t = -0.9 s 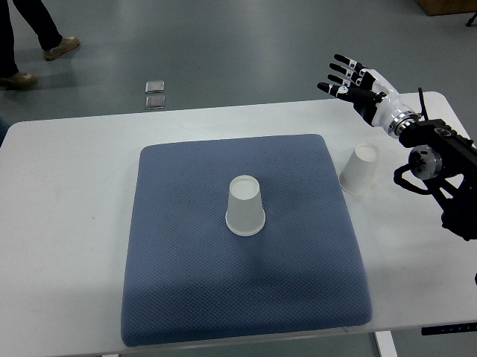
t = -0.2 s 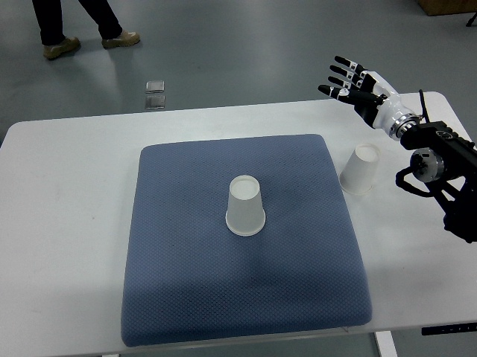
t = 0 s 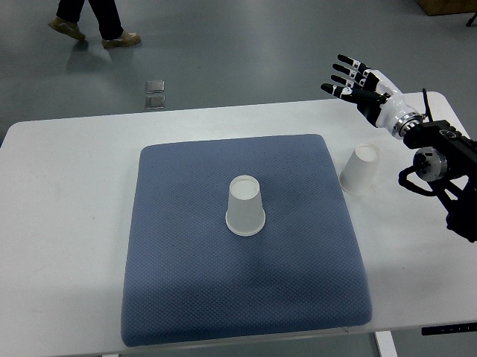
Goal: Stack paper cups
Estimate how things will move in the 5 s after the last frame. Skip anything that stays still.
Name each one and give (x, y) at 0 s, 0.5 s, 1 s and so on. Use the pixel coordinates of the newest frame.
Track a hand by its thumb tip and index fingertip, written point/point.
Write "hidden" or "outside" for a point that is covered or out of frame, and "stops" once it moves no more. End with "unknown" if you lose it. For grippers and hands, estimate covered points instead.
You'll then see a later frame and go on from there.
white paper cup: (360, 170) (360, 170) (360, 170) (360, 170) (360, 170) (360, 170) (360, 170) (361, 161) (364, 141) (342, 120) (285, 128)
five-fingered robot hand: (322, 86)/(338, 57) (327, 81)/(343, 51) (340, 83)/(354, 50) (366, 130)/(360, 83) (371, 160)/(350, 114) (371, 173)/(346, 132) (371, 173)/(347, 139) (373, 159)/(351, 133) (374, 140)/(356, 116) (355, 118)/(334, 96) (301, 124)/(271, 105)

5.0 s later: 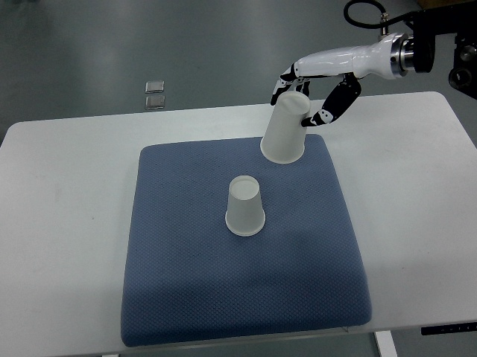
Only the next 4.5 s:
white paper cup: (285, 128) (270, 149) (248, 149) (240, 157) (241, 164) (241, 169) (244, 184) (245, 201) stops
five-fingered robot hand: (302, 123)/(271, 104) (285, 142)/(253, 126) (262, 142)/(230, 126) (254, 150)/(221, 134) (254, 157)/(221, 141) (254, 162)/(221, 147) (260, 169)/(218, 149) (273, 149)/(231, 114) (297, 100)/(295, 61) (306, 92)/(326, 63)

